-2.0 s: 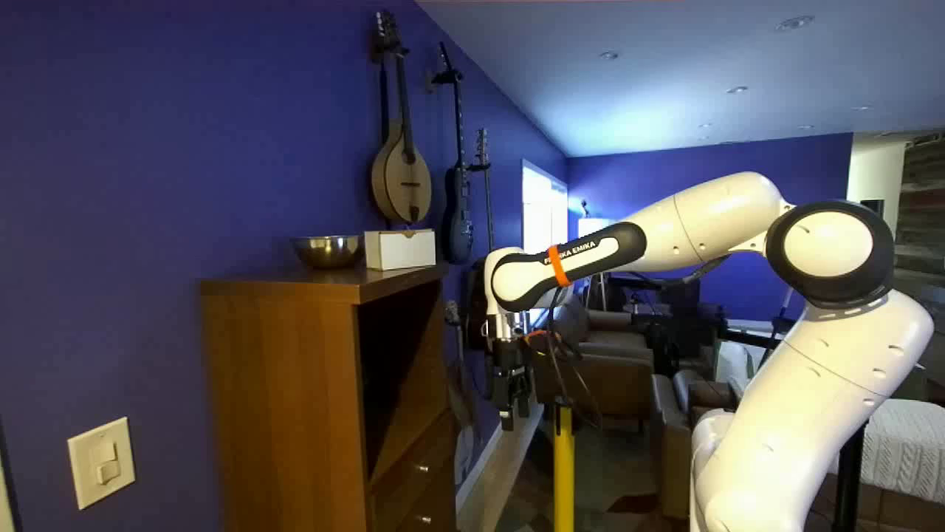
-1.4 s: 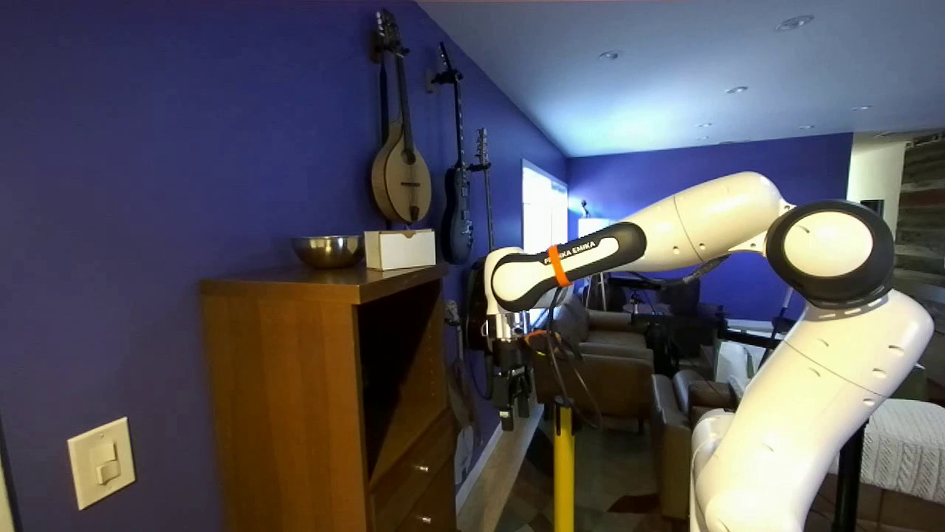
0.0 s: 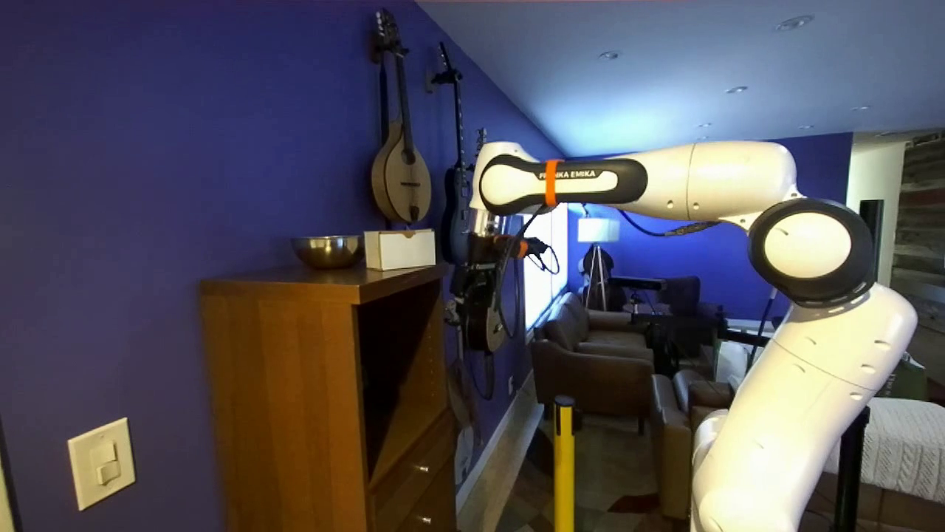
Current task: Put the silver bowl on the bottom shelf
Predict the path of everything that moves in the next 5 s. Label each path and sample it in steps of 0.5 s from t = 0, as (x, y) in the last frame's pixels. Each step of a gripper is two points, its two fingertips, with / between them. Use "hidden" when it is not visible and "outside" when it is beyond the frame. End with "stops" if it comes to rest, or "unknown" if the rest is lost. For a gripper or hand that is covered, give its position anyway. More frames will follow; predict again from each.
gripper: (488, 307)/(463, 313) (462, 278)/(435, 285) (460, 246)/(429, 247) (426, 196)/(394, 195) (385, 210)/(355, 212) (359, 206)/(333, 211) (330, 236)/(314, 246) (328, 228)/(311, 240) (336, 238)/(321, 253) (336, 256)/(329, 265) (338, 252)/(337, 254)

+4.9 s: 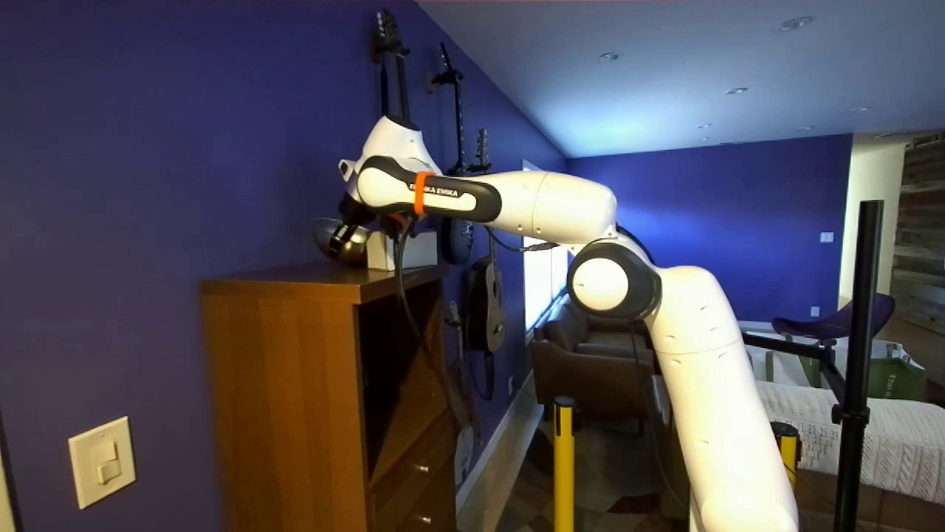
silver bowl: (345, 242) (326, 227) (311, 187) (346, 141) (413, 163) (463, 235) (478, 338) (476, 406) (483, 416) (482, 401) (461, 386)
gripper: (337, 254)/(336, 255) (328, 246)/(327, 247) (293, 201)/(293, 203) (336, 137)/(335, 138) (394, 156)/(392, 157) (438, 224)/(435, 224) (443, 338)/(440, 338) (439, 416)/(437, 416) (465, 429)/(463, 430) (470, 415)/(469, 416) (447, 404)/(445, 406)

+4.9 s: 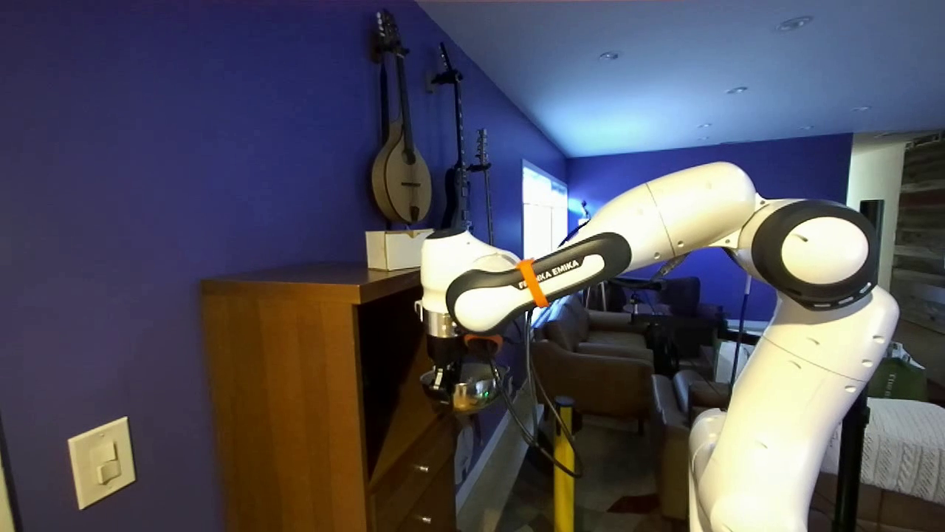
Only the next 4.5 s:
silver bowl: (464, 386) (444, 388) (423, 390) (413, 393) (403, 397) (391, 408) (381, 417) stops
gripper: (450, 405)/(449, 407) (424, 404)/(424, 406) (414, 416)/(414, 418) (410, 423)/(410, 426) (395, 418)/(395, 421) (377, 431)/(378, 433) (378, 435)/(379, 443) (387, 405)/(389, 431) (387, 376)/(389, 411) (419, 388)/(421, 426)

